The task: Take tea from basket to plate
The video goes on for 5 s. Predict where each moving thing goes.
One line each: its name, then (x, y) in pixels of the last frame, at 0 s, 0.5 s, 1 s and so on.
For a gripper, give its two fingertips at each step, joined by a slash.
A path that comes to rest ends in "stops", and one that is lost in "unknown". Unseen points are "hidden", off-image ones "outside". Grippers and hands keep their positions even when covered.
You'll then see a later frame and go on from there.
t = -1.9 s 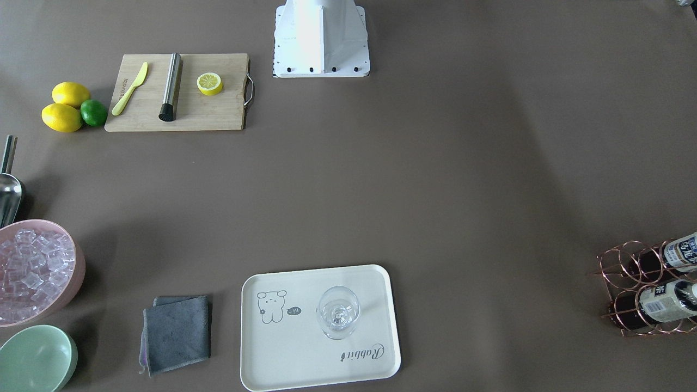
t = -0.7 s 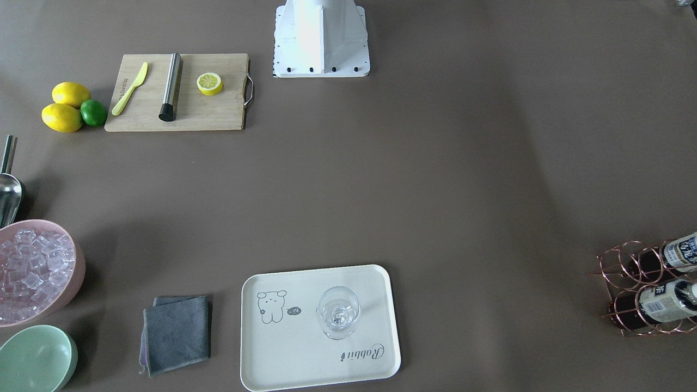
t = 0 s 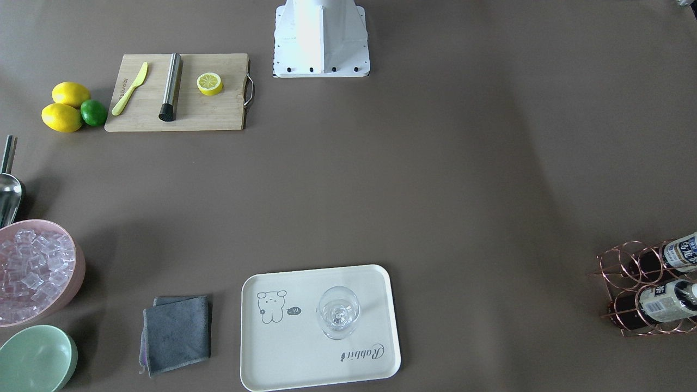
robot's right gripper: outside outside outside outside outside (44, 187)/outside (123, 173)/(83, 203) (195, 157)/(162, 196) (219, 174)/(194, 217) (221, 172)/(203, 216) (241, 150)/(228, 191)

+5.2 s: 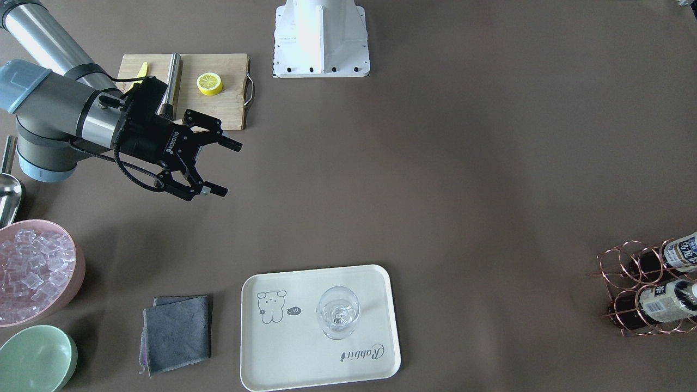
copper wire basket: (667, 287) (663, 275) (659, 262) (653, 248) (592, 204) (505, 182) (407, 169) (362, 165) stops
tea bottle with white cap: (658, 304) (653, 295) (647, 285) (640, 275) (571, 230) (478, 207) (374, 193) (326, 187) stops
tea bottle with white cap: (677, 256) (674, 246) (671, 235) (665, 223) (597, 176) (508, 155) (411, 144) (365, 141) (363, 143) stops
tea bottle with white cap: hidden hidden hidden hidden (639, 200) (566, 193) (461, 181) (413, 177) stops
robot's left gripper: outside outside outside outside (661, 137)/(673, 148) (509, 121)/(516, 131) (405, 117)/(409, 126) (373, 113)/(377, 121) (368, 119)/(372, 127) stops
robot's right gripper: (242, 149)/(230, 190) (242, 141)/(230, 183) (245, 138)/(231, 182) (246, 136)/(233, 180) (246, 136)/(233, 180) (243, 137)/(229, 181) (240, 137)/(227, 180) (239, 137)/(226, 180) (237, 137)/(223, 181) (228, 136)/(214, 178) (233, 132)/(220, 174)

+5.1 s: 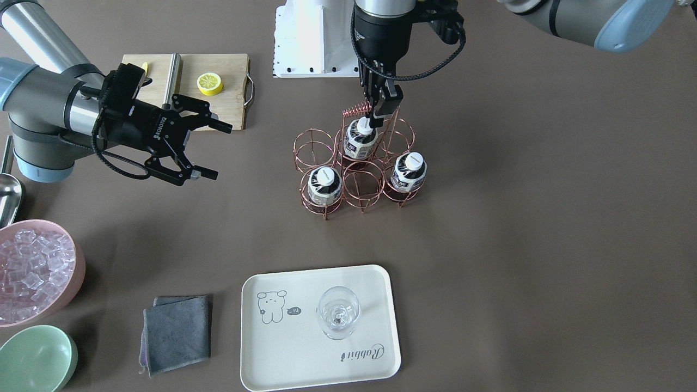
tea bottle with white cap: (323, 187) (323, 187) (323, 186) (323, 186) (323, 186) (323, 186) (324, 186) (324, 186) (307, 193) (284, 201) (263, 211)
robot's left gripper: (373, 123)/(376, 131) (373, 124)/(377, 132) (374, 124)/(377, 132) (374, 124)/(378, 132) (374, 125)/(378, 133) (373, 125)/(377, 133) (374, 124)/(377, 132) (374, 123)/(378, 131) (374, 122)/(378, 130) (377, 120)/(381, 128) (419, 109)/(424, 118)
robot's right gripper: (235, 130)/(222, 173) (252, 130)/(240, 171) (298, 130)/(287, 171) (328, 138)/(317, 179) (331, 148)/(320, 189) (339, 157)/(329, 194) (339, 172)/(335, 188) (340, 165)/(335, 181) (336, 147)/(330, 165) (303, 141)/(292, 165) (226, 250)/(208, 274)

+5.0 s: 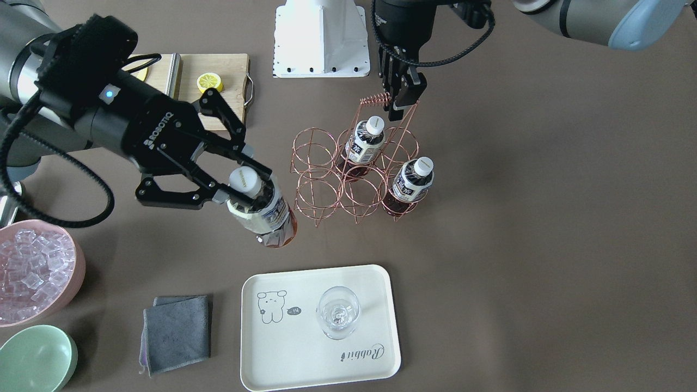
copper wire basket: (356, 170) (407, 175) (457, 179) (509, 185) (603, 216) (659, 240) (667, 254) (675, 268) (676, 280) (673, 292) (670, 303)
tea bottle with white cap: (262, 209) (263, 240) (264, 272) (265, 301) (272, 299) (275, 296) (273, 294) stops
tea bottle with white cap: (363, 146) (414, 148) (466, 150) (519, 154) (616, 188) (674, 214) (680, 232) (687, 249) (686, 260) (684, 269) (681, 278)
tea bottle with white cap: (409, 185) (465, 190) (520, 194) (576, 200) (651, 236) (694, 257) hidden hidden hidden hidden hidden
robot's left gripper: (415, 110)/(421, 119) (491, 108)/(500, 118) (555, 120)/(564, 131) (689, 136)/outside outside outside outside outside outside outside outside
robot's right gripper: (230, 242)/(213, 266) (222, 307)/(204, 326) (264, 293)/(249, 308) (271, 287)/(256, 302) (274, 283)/(258, 299) (281, 265)/(243, 302) (277, 262)/(236, 305) (247, 268)/(208, 314) (196, 294)/(153, 332) (128, 290)/(80, 315) (20, 257)/outside

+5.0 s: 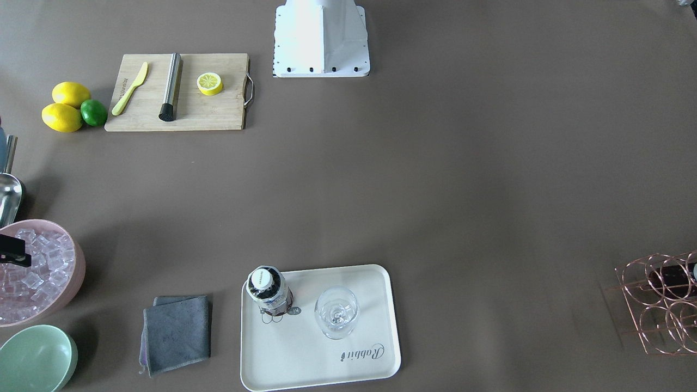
robot's right gripper: (27, 260)/outside outside outside outside outside outside outside stops

